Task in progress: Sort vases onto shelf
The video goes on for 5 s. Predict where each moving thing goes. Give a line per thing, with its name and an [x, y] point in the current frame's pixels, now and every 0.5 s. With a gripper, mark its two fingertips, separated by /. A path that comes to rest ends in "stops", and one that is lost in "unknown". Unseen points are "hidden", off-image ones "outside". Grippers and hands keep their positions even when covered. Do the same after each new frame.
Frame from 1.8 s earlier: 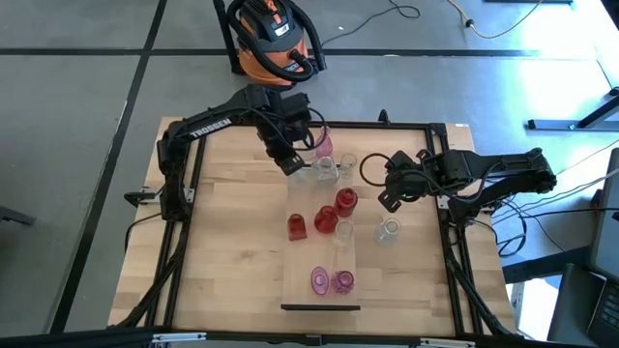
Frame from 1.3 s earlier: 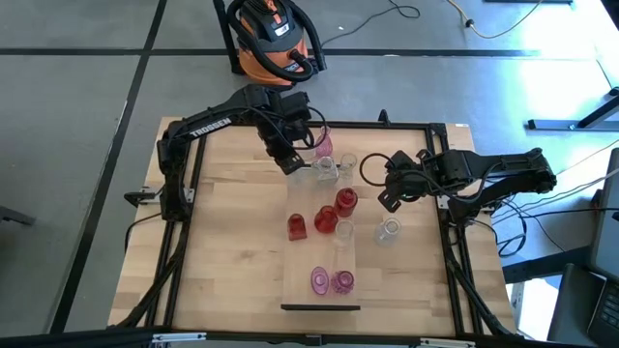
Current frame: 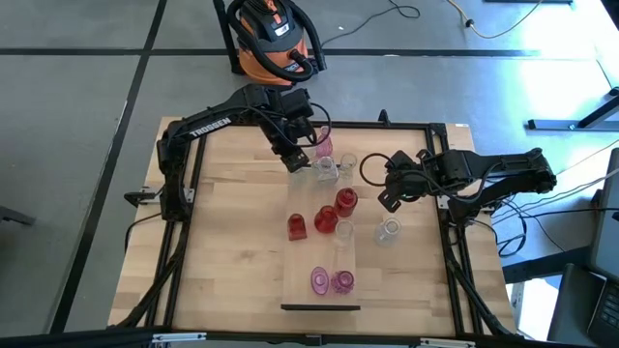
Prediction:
small angular red vase: [297, 227] [297, 227] [297, 227] [297, 227] [297, 227] [297, 227] [297, 227] [297, 225] [298, 222] [299, 213] [300, 209]
robot's left gripper: [297, 163]/[298, 166] [298, 163]/[300, 165] [299, 162]/[301, 164] [301, 157]/[302, 159] [289, 209]/[289, 212] [296, 218]/[296, 219] [296, 223]/[296, 223] [298, 224]/[298, 224] [300, 218]/[300, 218] [301, 206]/[301, 206] [302, 201]/[302, 201]

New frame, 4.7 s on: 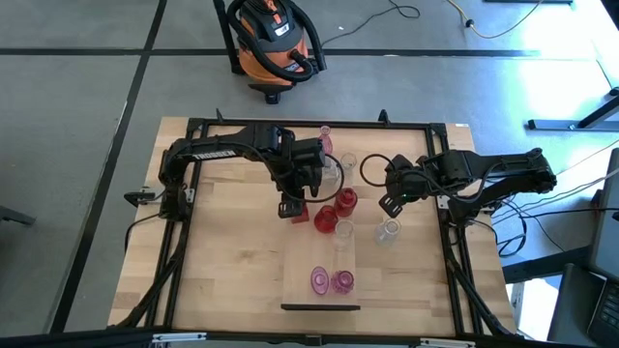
robot's left gripper: [300, 203]/[300, 204] [302, 200]/[302, 200] [304, 193]/[304, 193] [315, 215]/[315, 215] [327, 215]/[327, 215] [329, 214]/[329, 214] [328, 215]/[328, 215] [323, 215]/[323, 215] stops
robot's right gripper: [388, 190]/[393, 185] [388, 190]/[393, 185] [388, 191]/[393, 186] [388, 191]/[393, 186] [388, 192]/[393, 187] [388, 193]/[393, 188] [388, 193]/[393, 188] [388, 195]/[393, 190] [388, 195]/[393, 190] [383, 199]/[388, 194] [368, 224]/[372, 220]

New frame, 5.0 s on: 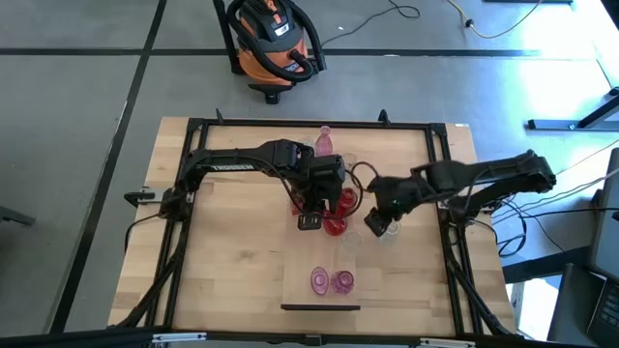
tall clear glass vase: [350, 246] [350, 246] [350, 246] [343, 250] [340, 252] stops
robot's right gripper: [368, 224]/[372, 220] [357, 226]/[358, 225] [355, 224]/[355, 223] [345, 228]/[345, 228] [343, 225]/[343, 225] [343, 226]/[343, 226] [343, 224]/[343, 224] [342, 225]/[342, 225] [342, 228]/[342, 228] [340, 226]/[340, 226] [338, 225]/[338, 225]

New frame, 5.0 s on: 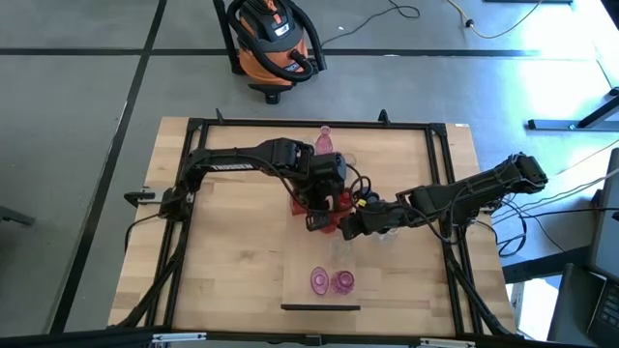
round red vase: [326, 219] [324, 216] [323, 214] [322, 213] [321, 212] [321, 212] [322, 210] [322, 207] stops
robot's left gripper: [326, 213]/[326, 214] [322, 210]/[322, 211] [320, 202]/[321, 206] [322, 197]/[324, 203] [315, 193]/[317, 199] [322, 219]/[322, 220] [321, 218]/[321, 219] [322, 211]/[322, 211] [317, 201]/[317, 201] [290, 223]/[290, 223] [315, 234]/[315, 234]
robot's right gripper: [338, 225]/[338, 225] [338, 226]/[338, 226] [338, 226]/[338, 226] [338, 226]/[338, 226] [338, 227]/[338, 227] [338, 226]/[338, 226] [338, 227]/[338, 227] [338, 227]/[338, 227] [346, 222]/[346, 222] [358, 240]/[358, 240] [355, 238]/[355, 237]

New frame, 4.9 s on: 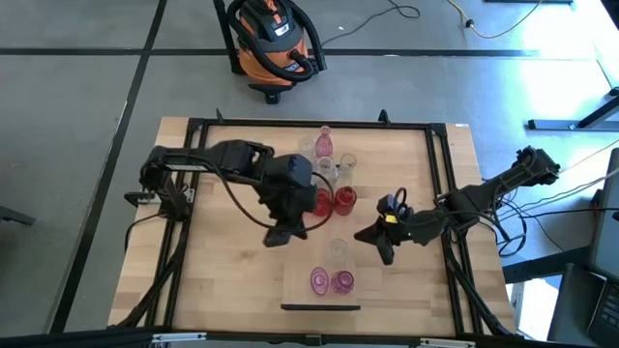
small angular red vase: hidden hidden [299, 201] hidden hidden hidden hidden hidden hidden hidden [267, 204]
tall clear glass vase: [339, 253] [339, 253] [339, 253] [339, 253] [340, 248] [342, 240] stops
robot's left gripper: [306, 238]/[306, 238] [317, 249]/[317, 249] [330, 250]/[330, 250] [329, 254]/[329, 254] [333, 247]/[333, 247] [336, 238]/[336, 238] [333, 238]/[333, 238] [316, 230]/[316, 230] [322, 217]/[322, 217] [266, 207]/[266, 207] [254, 218]/[254, 218]
robot's right gripper: [355, 237]/[355, 236] [360, 249]/[360, 248] [355, 251]/[356, 251] [348, 257]/[348, 257] [346, 252]/[346, 252] [345, 247]/[345, 247] [345, 248]/[345, 248] [361, 243]/[361, 243] [370, 228]/[370, 228] [371, 223]/[371, 223] [372, 222]/[372, 222]

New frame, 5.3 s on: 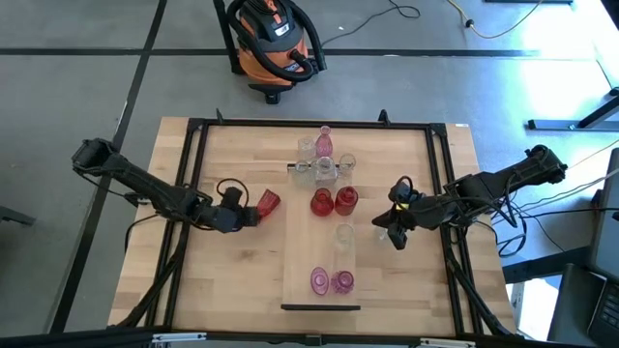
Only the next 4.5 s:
small angular red vase: [267, 204] [267, 204] [267, 204] [268, 202] [272, 197] [270, 204] [256, 208] hidden hidden [247, 204]
robot's left gripper: [262, 217]/[262, 217] [258, 223]/[263, 221] [250, 221]/[258, 218] [256, 217]/[263, 213] [258, 206]/[262, 204] [260, 215]/[260, 215] [238, 205]/[238, 205] [241, 198]/[242, 202] [239, 189]/[243, 198] [235, 210]/[242, 215]

